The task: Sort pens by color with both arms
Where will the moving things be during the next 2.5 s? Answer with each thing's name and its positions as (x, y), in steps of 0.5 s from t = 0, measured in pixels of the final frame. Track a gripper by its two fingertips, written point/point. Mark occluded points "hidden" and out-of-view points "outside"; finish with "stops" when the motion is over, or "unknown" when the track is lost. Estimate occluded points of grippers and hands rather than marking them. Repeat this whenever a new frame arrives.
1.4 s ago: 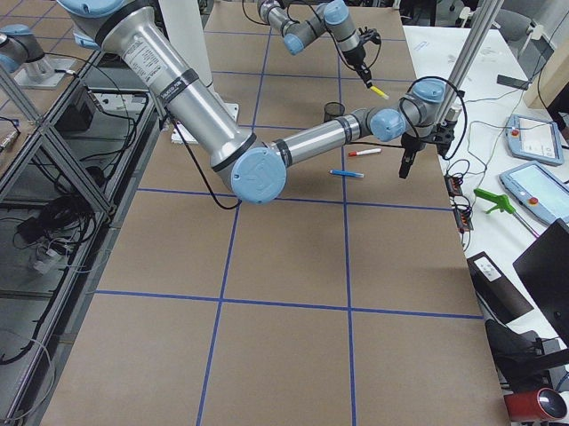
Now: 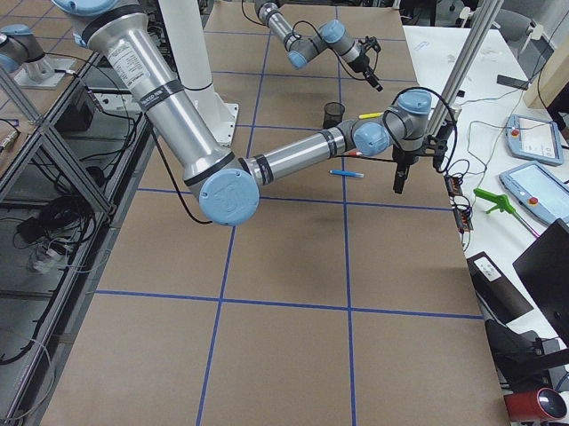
robot's left gripper: (377, 84)/(381, 91) (365, 52)/(366, 63) (353, 15)/(354, 25) (357, 1)/(356, 10) outside/(358, 2) outside/(351, 1)
robot's right gripper: (404, 171)/(398, 192) (404, 174)/(398, 196) (366, 218)/(363, 245) (319, 269)/(316, 300) (314, 273)/(310, 305) (318, 267)/(313, 299)

